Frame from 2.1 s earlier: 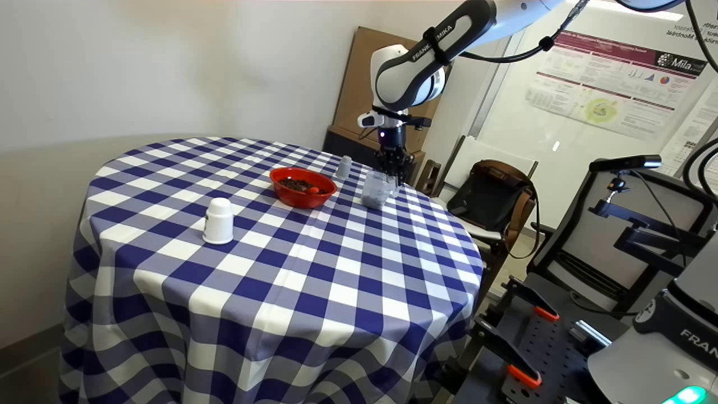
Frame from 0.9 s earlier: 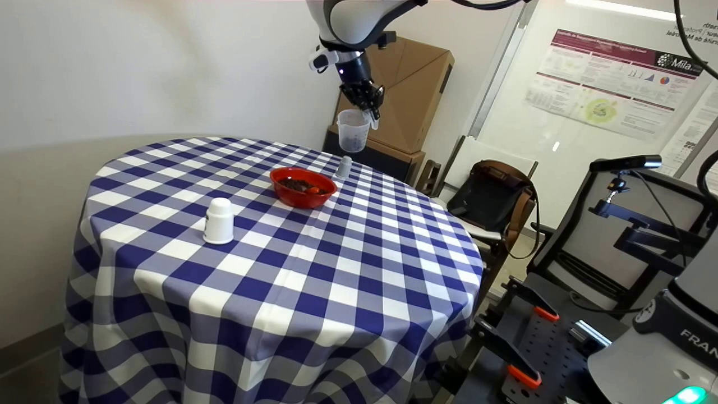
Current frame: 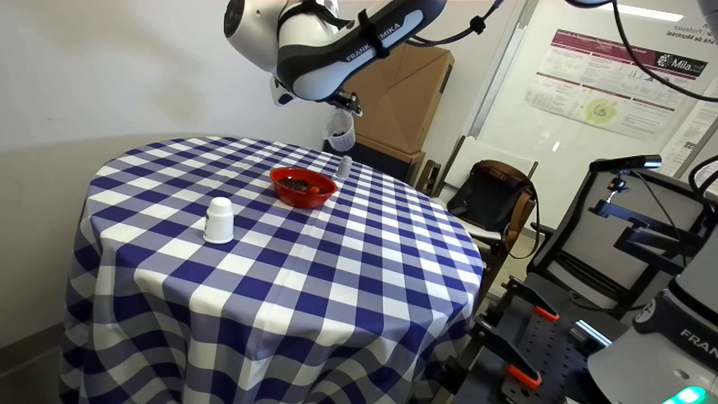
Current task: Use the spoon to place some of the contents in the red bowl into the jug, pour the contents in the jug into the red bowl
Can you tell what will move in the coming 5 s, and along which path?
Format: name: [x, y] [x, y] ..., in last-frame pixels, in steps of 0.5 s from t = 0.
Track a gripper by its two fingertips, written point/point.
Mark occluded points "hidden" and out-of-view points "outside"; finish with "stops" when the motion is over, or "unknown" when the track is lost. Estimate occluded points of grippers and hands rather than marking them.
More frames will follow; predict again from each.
clear plastic jug: [340, 130] [333, 130] [325, 126] [324, 117] [324, 106] [328, 94] [332, 83] [334, 78] [337, 74] [340, 71] [342, 68]
gripper: [350, 107]/[358, 110] [342, 105]/[350, 108] [334, 98]/[342, 102] [331, 86]/[340, 89] [331, 71]/[340, 75] [333, 59]/[342, 64] [336, 49]/[345, 55] [339, 44]/[348, 50] [342, 40]/[351, 46] [344, 36]/[354, 43] [346, 35]/[356, 41]

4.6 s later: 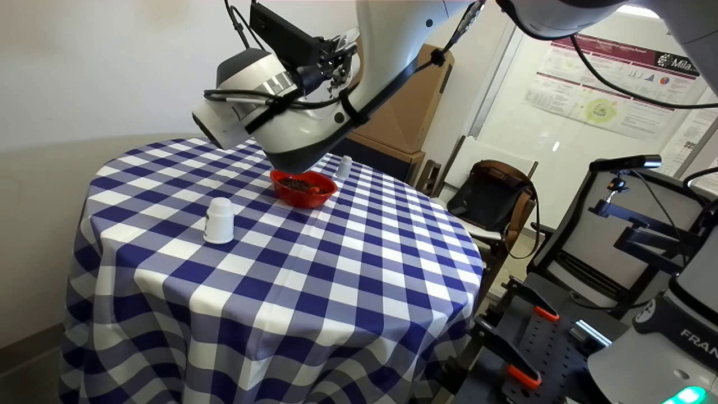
clear plastic jug: [340, 70] [343, 67] [345, 65] [353, 71] [362, 76] [367, 73] [364, 99] [365, 121] [365, 136] [368, 149] [377, 165]
gripper: [345, 36]/[354, 42] [347, 34]/[356, 40] [349, 33]/[358, 40] [359, 40]/[367, 46] [374, 45]/[381, 51] [387, 51]/[391, 56] [385, 85]/[388, 89] [390, 117]/[391, 120] [383, 140]/[383, 141] [392, 150]/[392, 150] [399, 165]/[400, 165]

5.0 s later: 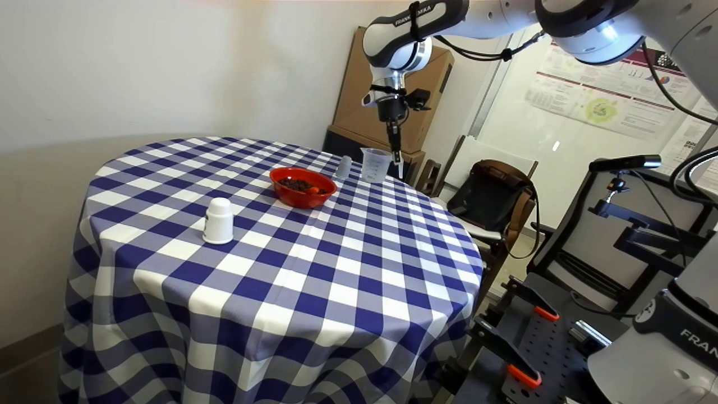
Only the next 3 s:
clear plastic jug: [377, 165] [375, 180] stops
gripper: [399, 165]/[400, 165] [397, 179]/[397, 179] [397, 175]/[399, 175] [390, 155]/[391, 154] [387, 116]/[377, 111] [390, 101]/[367, 93] [388, 94]/[367, 93]

